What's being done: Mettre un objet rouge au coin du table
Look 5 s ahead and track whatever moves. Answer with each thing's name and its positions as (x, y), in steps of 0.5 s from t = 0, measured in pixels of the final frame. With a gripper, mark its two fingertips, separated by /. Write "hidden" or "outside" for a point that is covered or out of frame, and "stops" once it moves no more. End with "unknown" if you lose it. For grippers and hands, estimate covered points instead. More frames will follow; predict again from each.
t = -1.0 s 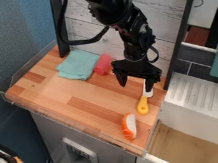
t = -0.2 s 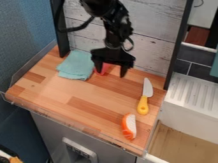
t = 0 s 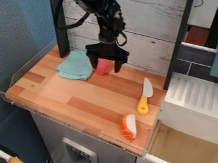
red plastic cup: (105, 65) (103, 64) (103, 64) (101, 64) (98, 63) (83, 66) (62, 76) (41, 85) (29, 90) (30, 89) (31, 88)
black robot gripper: (94, 68)/(116, 72) (93, 65)/(112, 68) (91, 67)/(110, 70) (93, 70)/(108, 71) (91, 69)/(106, 69) (76, 73)/(92, 71) (56, 84)/(72, 79) (35, 94)/(51, 86) (23, 99)/(40, 89) (23, 95)/(41, 85) (22, 91)/(43, 81)

